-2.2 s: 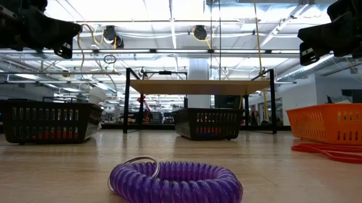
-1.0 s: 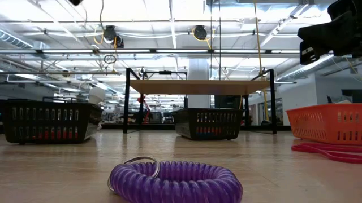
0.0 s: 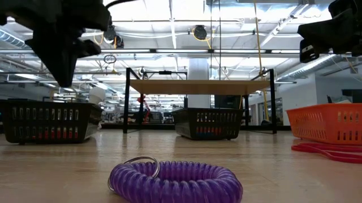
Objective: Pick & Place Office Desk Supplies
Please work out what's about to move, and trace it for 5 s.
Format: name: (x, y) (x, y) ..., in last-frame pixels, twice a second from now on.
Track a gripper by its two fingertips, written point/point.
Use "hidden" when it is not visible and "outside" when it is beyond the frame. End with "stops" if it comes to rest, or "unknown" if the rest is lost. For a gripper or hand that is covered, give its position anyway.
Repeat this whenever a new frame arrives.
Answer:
yellow rubber band: (63, 101) (52, 125) (50, 131) stops
robot's left gripper: (69, 86)/(69, 86) (61, 100)/(57, 99) (92, 50)/(75, 42) (91, 9)/(91, 9) (88, 32)/(88, 32) (88, 61)/(87, 61) (88, 59)/(88, 58) (89, 58)/(88, 57) (92, 60)/(92, 60) stops
robot's right gripper: (299, 40)/(299, 40) (299, 40)/(299, 40) (299, 39)/(299, 39) (299, 39)/(299, 39) (299, 39)/(298, 40) (299, 40)/(298, 40) (294, 43)/(293, 43) (273, 9)/(273, 9) (214, 10)/(212, 15) (195, 31)/(182, 56) (162, 156)/(150, 148)

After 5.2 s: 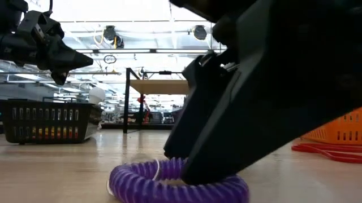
purple coil keychain: (178, 182) (186, 176) (218, 28) hidden hidden hidden (303, 7) (249, 13) (222, 68) (210, 101) (208, 122)
robot's right gripper: (186, 190)/(170, 169) (197, 198)/(186, 185) (192, 77)/(191, 78) outside outside (301, 9)/(300, 10) (296, 12)/(295, 13) (246, 9)/(246, 10) (216, 76)/(216, 76) (207, 109)/(207, 109) (204, 77)/(203, 80)

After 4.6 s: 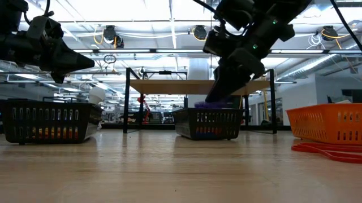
purple coil keychain: (209, 106) (208, 126) stops
robot's left gripper: (95, 64)/(94, 63) (95, 64)/(94, 63) (94, 39)/(93, 38) (117, 3)/(116, 1) outside (304, 45)/(306, 36) (324, 99)/(321, 100) (308, 141)/(303, 143) (301, 150)/(299, 153) (300, 96)/(300, 96) outside
robot's right gripper: (205, 107)/(204, 107) (204, 49)/(204, 53) outside (275, 14)/(275, 14) (276, 31)/(276, 31) (276, 37)/(276, 37) (277, 39)/(277, 39) (276, 37)/(276, 37) stops

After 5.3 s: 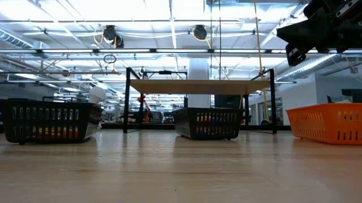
red rubber band: hidden hidden (93, 1) (82, 18) (82, 44) (80, 57) (78, 62) (76, 67) (61, 102) (52, 114) (51, 116)
robot's left gripper: outside outside outside (93, 4)/(93, 4) (84, 30)/(84, 30) (82, 41)/(82, 41) (83, 28)/(83, 28) (84, 52)/(84, 52) (63, 98)/(63, 98) (60, 112)/(59, 112) (64, 115)/(51, 109)
robot's right gripper: (277, 35)/(277, 35) (277, 34)/(277, 34) (276, 35)/(276, 35) (275, 39)/(275, 39) (273, 50)/(273, 50) stops

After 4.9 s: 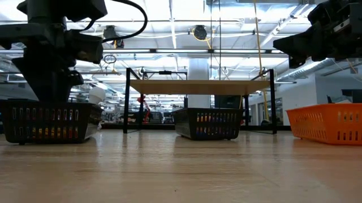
black plastic basket: (50, 122) (50, 122) (50, 122) (50, 122) (49, 119) (47, 110) (64, 83) (81, 47) (98, 29) (127, 35) (150, 49)
robot's left gripper: (65, 114)/(54, 109) (82, 85)/(68, 70) (67, 91)/(46, 73) (61, 121)/(38, 113) (59, 125)/(48, 122) (37, 122)/(37, 122) (56, 65)/(56, 65) (58, 49)/(57, 49) (96, 10)/(96, 10) (119, 25)/(119, 25) (150, 42)/(150, 42)
robot's right gripper: (274, 50)/(274, 50) (274, 50)/(274, 50) (274, 50)/(274, 50) (274, 55)/(274, 55) stops

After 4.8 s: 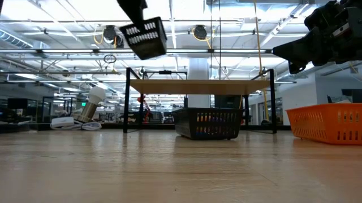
black plastic basket: (145, 38) (157, 65) (156, 67) (158, 68) stops
robot's left gripper: (141, 33)/(141, 33) (156, 60)/(156, 60) (156, 64)/(156, 64) (159, 64)/(159, 64) (161, 63)/(161, 63) (158, 64)/(158, 64) (155, 65)/(155, 66) (156, 61)/(154, 61) (138, 7)/(134, 3) outside outside

